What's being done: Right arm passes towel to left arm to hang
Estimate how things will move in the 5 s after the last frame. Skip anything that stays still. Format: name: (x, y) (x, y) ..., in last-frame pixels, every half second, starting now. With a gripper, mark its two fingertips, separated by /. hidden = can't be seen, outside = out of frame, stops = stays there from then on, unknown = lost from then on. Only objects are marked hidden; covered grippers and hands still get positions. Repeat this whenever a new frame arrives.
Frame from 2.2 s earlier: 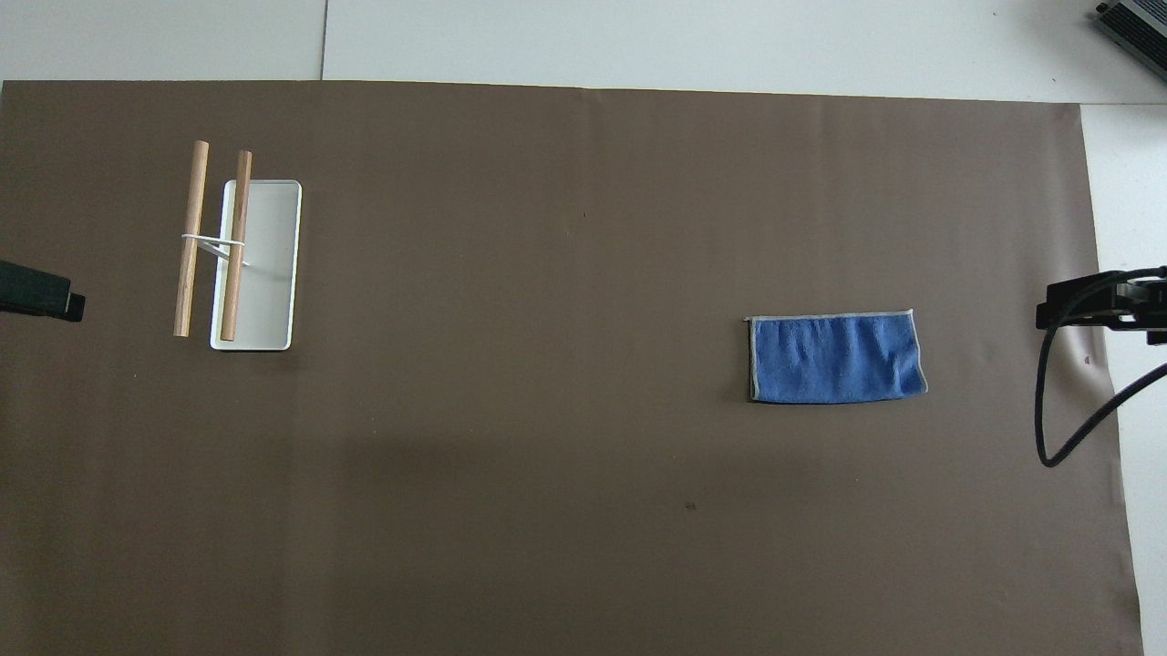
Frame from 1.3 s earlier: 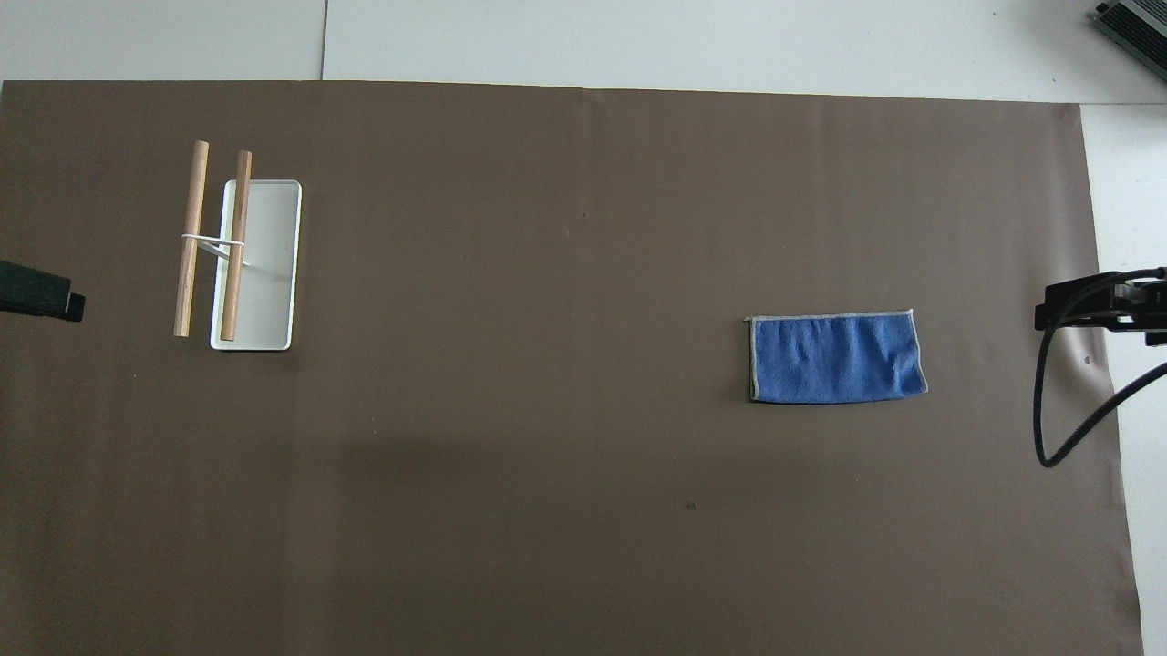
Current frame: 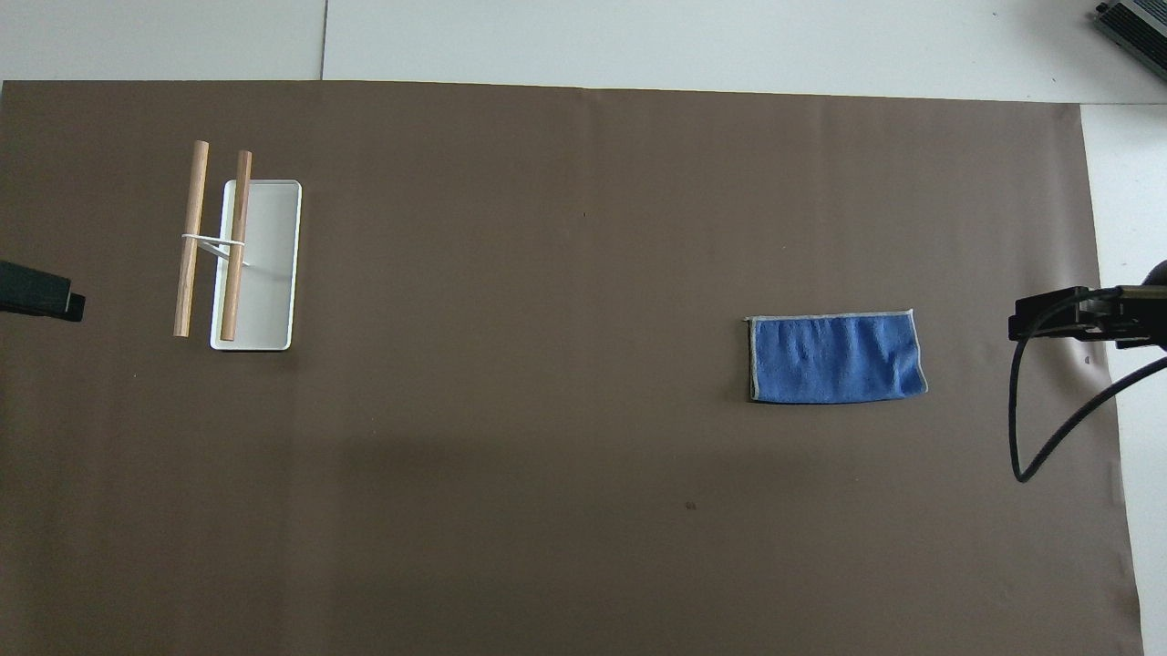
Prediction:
blue towel: (837, 357) (837, 357) (837, 357) (837, 357) (837, 357) (829, 348) (797, 325) (677, 314) (552, 318) (475, 334) (447, 346)
robot's left gripper: (71, 308)/outside (71, 308)/outside (71, 308)/outside (71, 308)/outside (71, 308)/outside (71, 308)/outside (71, 308)/outside (72, 309)/outside (95, 308)/outside (195, 332)/(122, 372) (291, 316)/(241, 395)
robot's right gripper: (1117, 338)/(1015, 329) (996, 310)/(913, 308) (885, 309)/(817, 313) (870, 331)/(808, 337) (869, 346)/(812, 352) (839, 346)/(831, 346) (816, 309)/(814, 310) (703, 298)/(701, 297) (574, 305)/(572, 304) (491, 320)/(490, 318) (474, 330)/(473, 328)

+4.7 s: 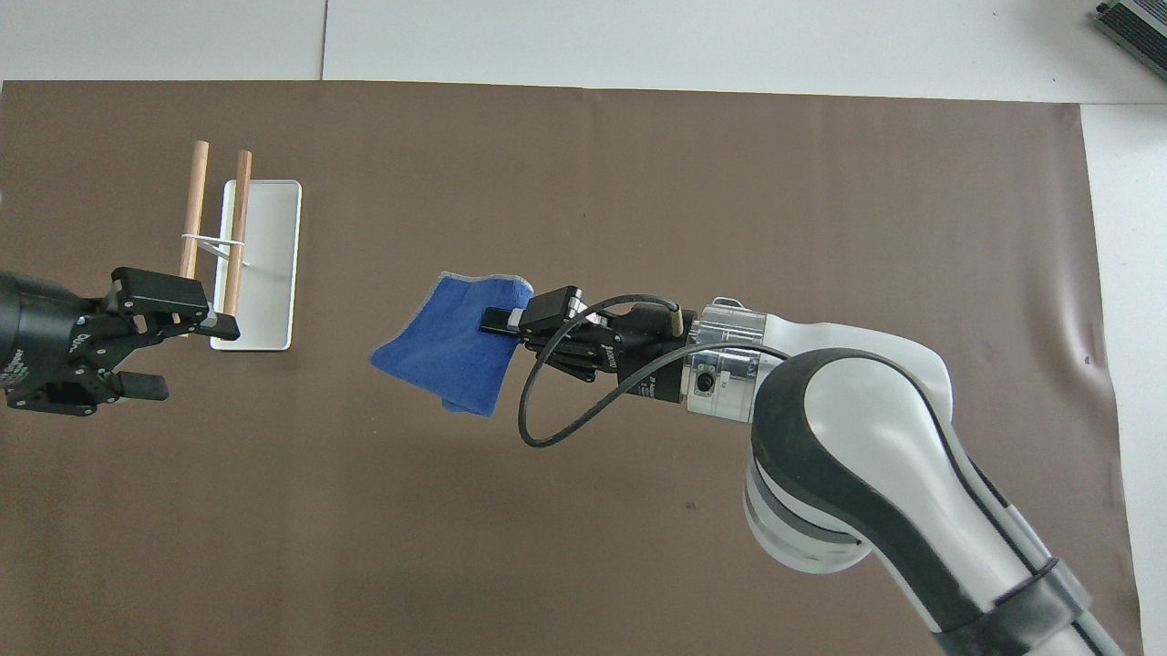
blue towel: (456, 341) (443, 348) (443, 348) (443, 348) (444, 348) (448, 350) (439, 364) (378, 353) (312, 310) (275, 265) (234, 221)
robot's left gripper: (230, 329)/(163, 385) (319, 307)/(278, 393) (372, 300)/(359, 392) (396, 304)/(388, 392) (398, 318)/(395, 368) (402, 343)/(402, 346) (377, 342)/(377, 345) (329, 324)/(329, 327) (261, 286)/(262, 290) (224, 238)/(226, 241) (164, 187)/(166, 190)
robot's right gripper: (485, 323)/(484, 321) (471, 332)/(469, 330) (471, 332)/(470, 330) (471, 332)/(470, 330) (471, 332)/(470, 330) (471, 332)/(470, 330) (504, 319)/(490, 299) (602, 296)/(552, 272) (732, 257)/(670, 253) (809, 270)/(731, 271) (980, 266)/(885, 256)

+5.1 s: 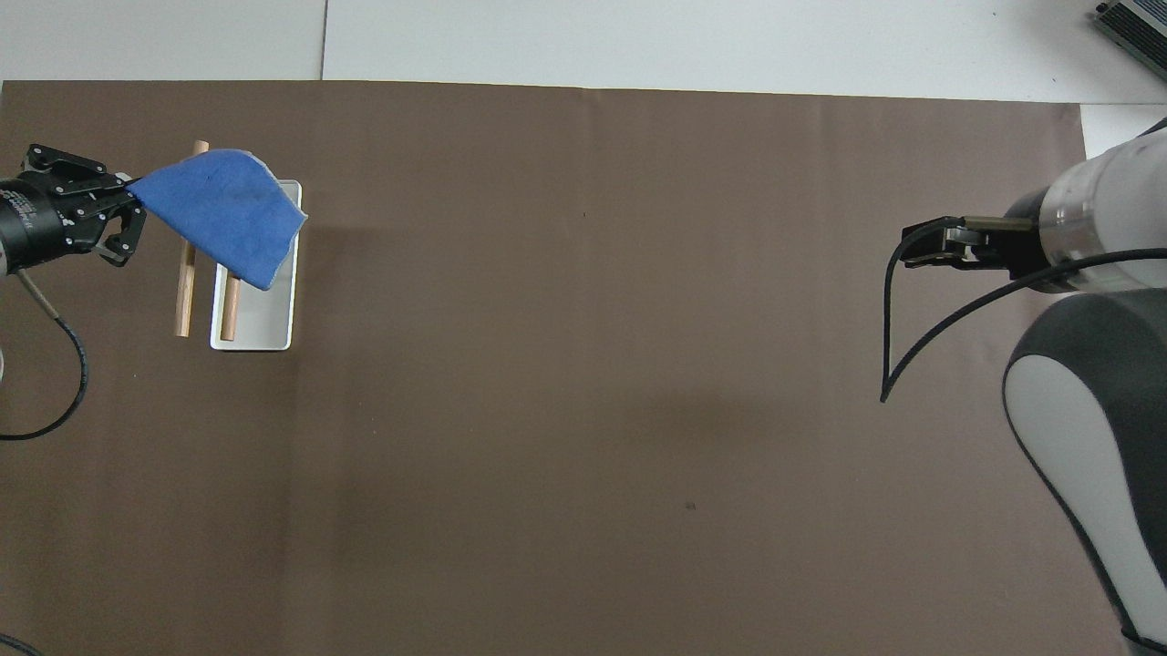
blue towel: (226, 213) (195, 211) (193, 217) (190, 227) (193, 233) (207, 231) (230, 231) stops
robot's left gripper: (153, 184)/(155, 186) (103, 184)/(106, 186) (103, 196)/(106, 198) (90, 214)/(93, 217) (80, 227)/(91, 237) (45, 205)/(105, 260) (18, 191)/(78, 254) outside/(34, 246) (97, 163)/(104, 254) (207, 214)/(184, 304) (134, 259)/(61, 325)
robot's right gripper: (1014, 270)/(916, 258) (1128, 337)/(1021, 322) (1116, 342)/(1012, 327) (1146, 345)/(1044, 331) (1134, 341)/(1032, 328) (1128, 340)/(1027, 329) stops

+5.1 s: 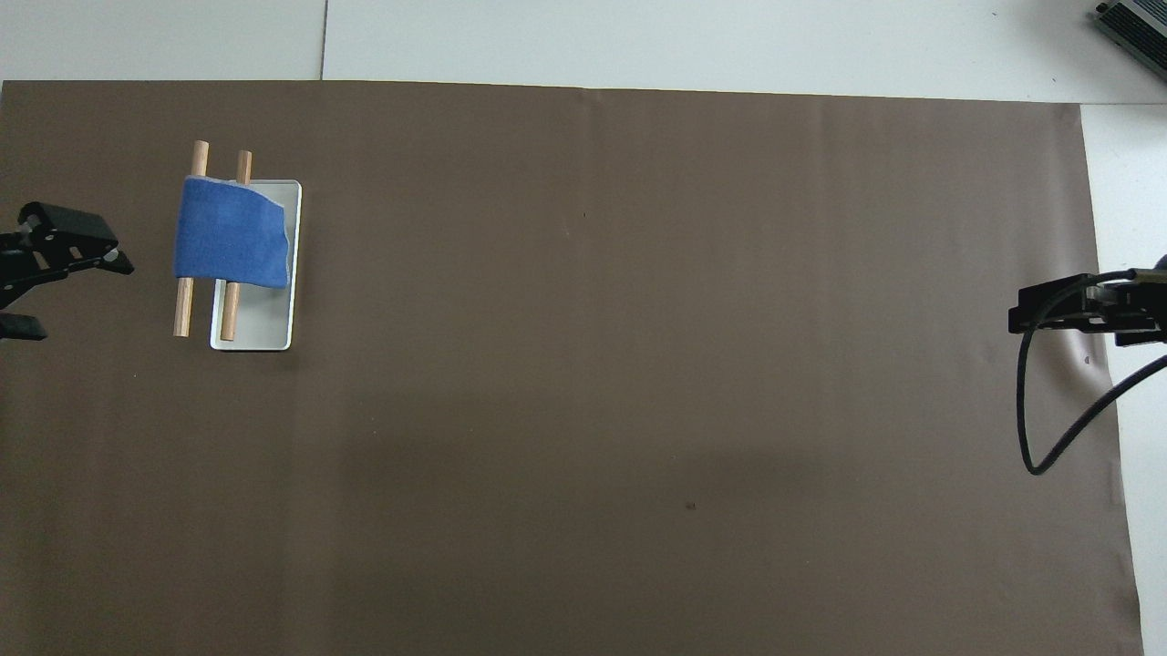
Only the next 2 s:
robot's left gripper: (115, 267)/(32, 326) (3, 293)/outside (18, 296)/outside (49, 317)/outside (47, 322)/outside

